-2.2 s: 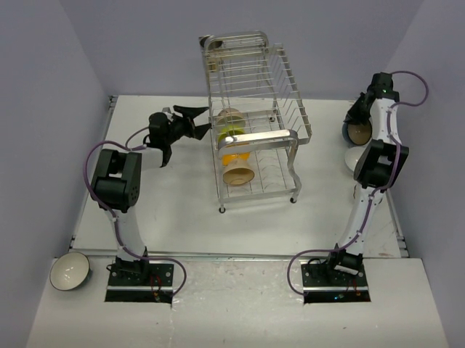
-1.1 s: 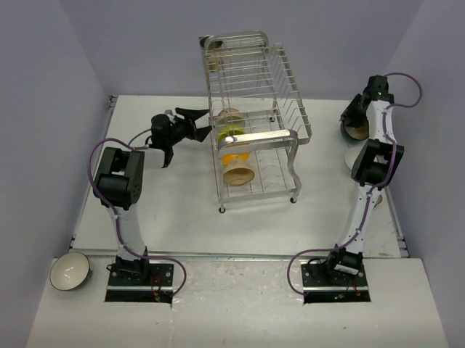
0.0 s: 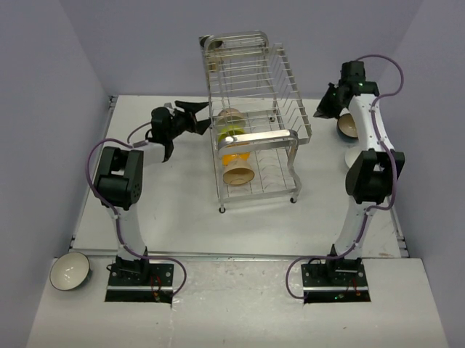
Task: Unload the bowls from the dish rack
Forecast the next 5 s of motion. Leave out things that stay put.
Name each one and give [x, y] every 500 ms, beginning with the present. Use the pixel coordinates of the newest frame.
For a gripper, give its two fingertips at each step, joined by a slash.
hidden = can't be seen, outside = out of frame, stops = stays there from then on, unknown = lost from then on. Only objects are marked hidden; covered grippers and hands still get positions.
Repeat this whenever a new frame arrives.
metal wire dish rack: [254, 122] [254, 122] [254, 122] [251, 122] [247, 122] [241, 122] [237, 122] stops
orange bowl: [235, 154] [235, 154] [235, 154] [232, 154] [228, 154] [225, 155] [223, 156] stops
lime green bowl: [232, 136] [232, 136] [232, 136] [230, 136] [228, 136] [226, 137] stops
tan bowl: [238, 173] [238, 173] [238, 173] [235, 173] [231, 173] [225, 174] [221, 174] stops
robot's left gripper: [213, 118]/[210, 104] [219, 116]/[216, 102] [219, 114]/[216, 100] [219, 113]/[216, 99] [219, 112]/[216, 97] [215, 117]/[215, 101] [219, 120]/[220, 105] [222, 120]/[223, 105] [220, 122]/[221, 109] [224, 118]/[224, 113] [227, 114]/[227, 113]
robot's right gripper: [316, 116]/[316, 116] [298, 153]/[298, 153] [299, 170]/[299, 170] [297, 177]/[297, 177] [290, 179]/[290, 179] [282, 182]/[282, 182] [281, 183]/[281, 183] [280, 184]/[280, 184] [279, 188]/[279, 188] stops

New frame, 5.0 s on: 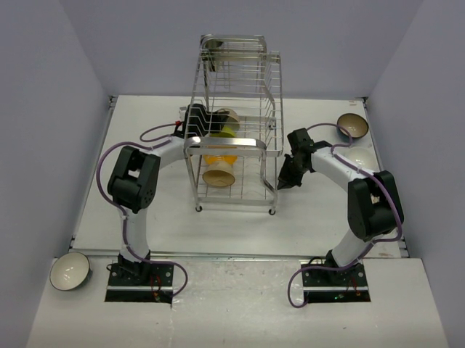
pale beige bowl: [225, 120] [225, 120] [228, 119] [231, 119] [228, 117] [222, 112] [223, 108] [214, 110] [187, 110] [157, 117] [142, 127]
robot's left gripper: [227, 114]/[227, 113] [228, 113]/[228, 113] [226, 114]/[226, 114] [229, 112]/[229, 112] [223, 113]/[223, 113] [216, 107]/[216, 107] [217, 107]/[216, 106] [207, 103]/[207, 103] [182, 105]/[182, 105] [158, 98]/[158, 98] [148, 133]/[148, 133]
robot's right gripper: [277, 188]/[277, 188] [277, 188]/[277, 188] [277, 187]/[277, 187] [276, 186]/[276, 186] [277, 186]/[277, 186] [277, 186]/[277, 186] [277, 181]/[277, 181] [278, 181]/[278, 181] [283, 160]/[283, 160] [280, 131]/[281, 131] [267, 116]/[269, 122]

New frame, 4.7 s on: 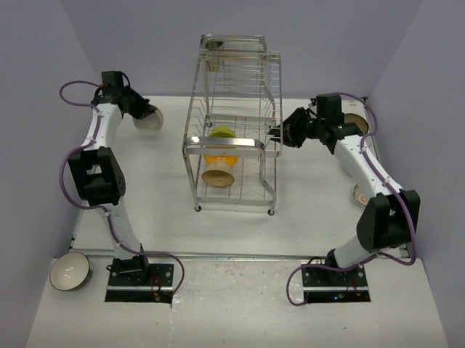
pale beige bowl: [148, 120] [139, 130] [130, 141] stops
robot's left gripper: [155, 109]/[155, 109] [143, 131]/[143, 131] [137, 136]/[139, 136] [139, 130]/[147, 124] [158, 104]/[164, 95] [181, 109]/[181, 98] [179, 101]/[180, 92] [176, 101]/[179, 92] [173, 102]/[176, 93] stops
robot's right gripper: [269, 132]/[272, 137] [267, 117]/[269, 123] [267, 123]/[269, 129] [267, 130]/[269, 135] [263, 139]/[265, 148] [242, 129]/[241, 138] [245, 137]/[244, 143] [239, 142]/[238, 149] [236, 136]/[236, 143] [231, 142]/[231, 148] [231, 141]/[231, 146]

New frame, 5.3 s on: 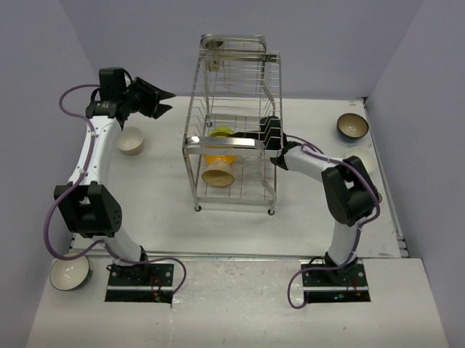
orange bowl: [219, 156] [219, 156] [219, 156] [219, 156] [218, 155] [215, 155] [215, 155] [214, 156] [211, 158] stops
robot's left gripper: [171, 105]/[174, 95] [172, 106]/[175, 96] [174, 108]/[177, 98] [174, 109]/[177, 99] [174, 109]/[177, 99] [171, 108]/[173, 98] [176, 120]/[180, 107] [199, 141]/[201, 127] [207, 151]/[209, 138] [203, 154]/[206, 141] [190, 144]/[193, 132]
robot's right gripper: [229, 136]/[229, 142] [231, 141]/[230, 146] [233, 143]/[233, 148] [231, 140]/[231, 144] [230, 140]/[230, 143] [229, 139]/[229, 142] [229, 141]/[229, 143] [230, 141]/[230, 144] [230, 147]/[230, 147] [230, 148]/[230, 148] [230, 152]/[230, 152]

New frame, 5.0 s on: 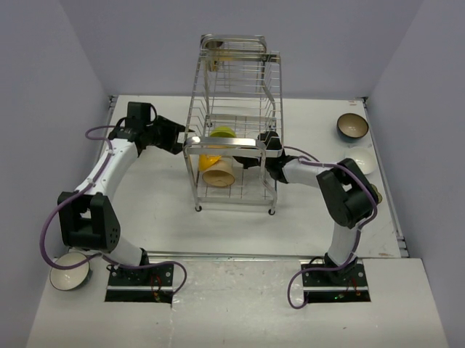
metal wire dish rack: [234, 123] [245, 124] [253, 125] [259, 125] stops
orange bowl: [210, 158] [218, 160] [224, 161] [229, 162] stops
lime green bowl: [222, 137] [229, 138] [233, 139] [237, 140] stops
tan bowl: [219, 174] [228, 175] [234, 176] [239, 177] stops
robot's left gripper: [190, 144]/[193, 132] [188, 147]/[191, 135] [186, 148]/[189, 136] [186, 149]/[189, 137] [187, 153]/[190, 141] [188, 155]/[191, 143] [189, 157]/[192, 145] stops
robot's right gripper: [230, 152]/[230, 152] [235, 154]/[235, 154] [249, 148]/[249, 148] [244, 147]/[244, 147] [245, 140]/[245, 140] [249, 139]/[249, 139] [248, 138]/[248, 138] [253, 148]/[253, 149] [252, 151]/[254, 157] [247, 152]/[248, 158] [237, 150]/[239, 157]

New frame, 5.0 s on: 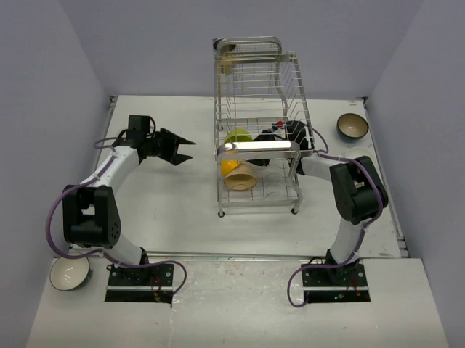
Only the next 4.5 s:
orange bowl: [230, 162] [230, 161] [228, 160] [226, 159] [222, 153] [241, 146] [276, 137] [305, 137] [322, 149] [329, 157]
robot's right gripper: [238, 151]/[239, 157] [233, 152]/[234, 155] [230, 151]/[230, 151] [230, 148]/[230, 148] [228, 143]/[228, 144] [246, 138]/[246, 139] [277, 131]/[277, 131] [309, 121]/[309, 121] [313, 143]/[313, 143] [316, 153]/[316, 153]

